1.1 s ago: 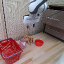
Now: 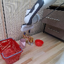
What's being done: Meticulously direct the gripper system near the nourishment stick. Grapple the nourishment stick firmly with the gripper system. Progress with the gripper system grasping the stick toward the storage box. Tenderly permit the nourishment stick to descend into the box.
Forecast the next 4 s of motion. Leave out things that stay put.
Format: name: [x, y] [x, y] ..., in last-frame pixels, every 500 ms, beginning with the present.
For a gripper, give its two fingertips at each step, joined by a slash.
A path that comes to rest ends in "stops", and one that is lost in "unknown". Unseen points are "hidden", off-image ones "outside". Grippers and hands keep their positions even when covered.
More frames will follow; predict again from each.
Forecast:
yellow and red snack box: [28, 39] [28, 39] [28, 39] [28, 39] [29, 36] [29, 29] [28, 24] [25, 23] [20, 24]
gripper: [29, 33]/[25, 34] [30, 36]/[26, 37] [31, 37]/[26, 39] [30, 38]/[27, 39] [29, 35]/[28, 36] [31, 27]/[30, 27] [30, 22]/[29, 22] [26, 21]/[24, 21] [20, 23]/[18, 23]

